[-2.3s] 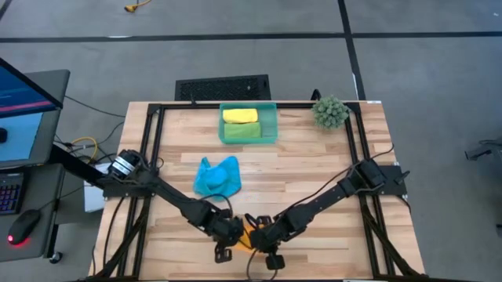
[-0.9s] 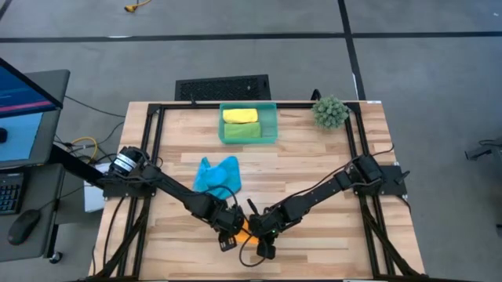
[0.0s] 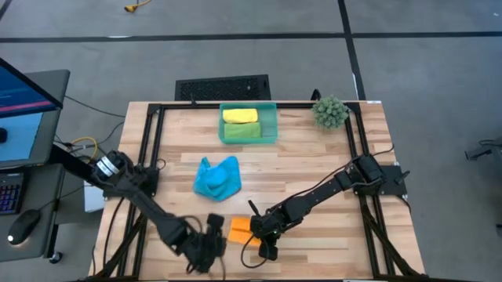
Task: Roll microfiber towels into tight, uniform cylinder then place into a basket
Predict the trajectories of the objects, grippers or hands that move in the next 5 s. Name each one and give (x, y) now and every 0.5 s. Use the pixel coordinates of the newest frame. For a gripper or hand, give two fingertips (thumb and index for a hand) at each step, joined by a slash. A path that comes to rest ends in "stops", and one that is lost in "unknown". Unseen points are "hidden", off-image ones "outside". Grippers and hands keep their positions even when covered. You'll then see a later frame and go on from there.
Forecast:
robot's left gripper: (226, 237)/(224, 246) (238, 236)/(235, 245) (238, 229)/(236, 238) (235, 229)/(234, 238) stops
robot's right gripper: (265, 245)/(265, 244) (265, 245)/(265, 244) (264, 245)/(264, 244) (264, 246)/(265, 242) (271, 237)/(271, 233) (278, 236)/(279, 228) (277, 245)/(276, 235) (269, 250)/(267, 240) (265, 243)/(262, 232) (265, 236)/(263, 225) (261, 226)/(261, 224)

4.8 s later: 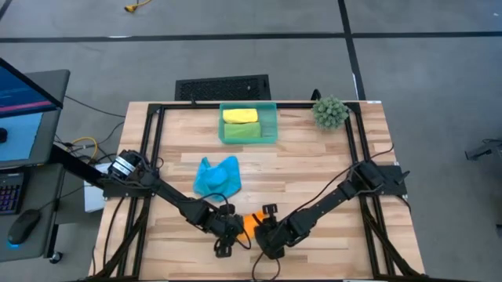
orange microfiber towel: (251, 226) (247, 224) (246, 224) (246, 223) (246, 222) (247, 222) (246, 233) (243, 245) (242, 243) (241, 239) (241, 234)
robot's left gripper: (233, 233)/(233, 242) (233, 231)/(231, 240) (233, 236)/(231, 245) (235, 224)/(234, 232) (235, 229)/(234, 236) (236, 219)/(235, 227) (234, 237)/(234, 238) (227, 248)/(226, 249) (228, 246)/(228, 247) (225, 251)/(226, 252) (221, 239)/(222, 240)
robot's right gripper: (263, 230)/(262, 224) (261, 228)/(261, 226) (260, 228)/(260, 227) (260, 230)/(260, 229) (260, 230)/(260, 229) (261, 232)/(261, 231) (261, 249)/(261, 248) (258, 263)/(258, 262) (258, 264)/(258, 263) (256, 261)/(256, 261) (256, 248)/(256, 247)

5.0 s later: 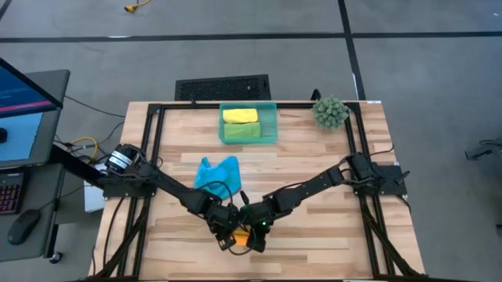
robot's left gripper: (221, 239)/(222, 240) (222, 235)/(223, 236) (217, 234)/(218, 235) (217, 234)/(218, 235) (218, 234)/(218, 235) (218, 234)/(218, 235) (218, 234)/(218, 235) (218, 234)/(218, 235) (218, 233)/(219, 234) (218, 233)/(219, 240) (210, 221)/(212, 230)
robot's right gripper: (256, 248)/(256, 247) (256, 246)/(257, 243) (266, 250)/(266, 240) (256, 250)/(255, 238) (251, 234)/(253, 220) (246, 240)/(248, 227) (244, 240)/(246, 227) (244, 239)/(247, 227) (246, 237)/(247, 235) stops

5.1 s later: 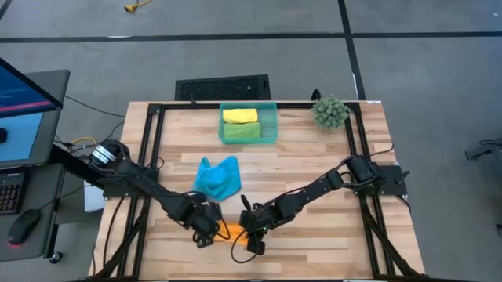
robot's left gripper: (208, 219)/(210, 228) (207, 213)/(208, 220) (218, 222)/(219, 227) (217, 226)/(218, 232) (214, 227)/(215, 237) (212, 221)/(214, 231) (212, 215)/(214, 225) (215, 218)/(217, 225) (213, 219)/(216, 226) (219, 224)/(223, 233) (223, 228)/(224, 231)

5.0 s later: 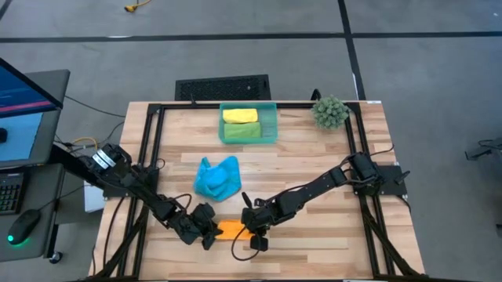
orange microfiber towel: (235, 230) (237, 230) (239, 214) (238, 183) (237, 152) (235, 123) (238, 110) (238, 113) stops
human hand on the right: outside outside outside outside outside outside (271, 280)/(275, 275) (272, 279)/(275, 269) (272, 277)/(273, 263) stops
robot's left gripper: (223, 228)/(224, 231) (229, 231)/(229, 232) (230, 214)/(230, 214) (231, 183)/(231, 183) (230, 153)/(230, 153) (224, 123)/(224, 123) (228, 111)/(229, 111) (226, 112)/(226, 112) (227, 118)/(227, 118) (226, 116)/(229, 118) (230, 113)/(234, 116)
robot's right gripper: (250, 232)/(250, 230) (250, 230)/(250, 227) (253, 217)/(253, 215) (251, 188)/(251, 185) (252, 156)/(252, 154) (250, 124)/(250, 122) (247, 112)/(248, 111) (250, 114)/(250, 112) (249, 114)/(250, 112) (250, 117)/(251, 109) (251, 118)/(252, 110)

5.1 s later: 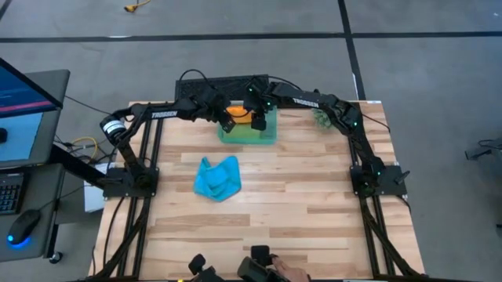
human hand on the right: (271, 275)/(274, 259) (270, 275)/(273, 259) (270, 275)/(273, 259) (271, 276)/(274, 261) (273, 279)/(277, 265) (261, 277)/(263, 265) (253, 274)/(256, 265) (259, 276)/(264, 267) (268, 278)/(276, 270) (275, 280)/(283, 271) (280, 280)/(289, 271)
robot's left gripper: (228, 115)/(232, 119) (227, 118)/(230, 123) (221, 115)/(225, 119) (223, 115)/(227, 119) (219, 111)/(223, 116) (209, 110)/(214, 115) stops
robot's right gripper: (252, 118)/(252, 110) (251, 121)/(252, 110) (251, 120)/(252, 109) (252, 119)/(253, 107) (256, 121)/(256, 110) (244, 115)/(245, 104) (234, 118)/(235, 108) (235, 113)/(235, 112) (237, 112)/(237, 111) (242, 111)/(242, 111) (244, 111)/(244, 111)

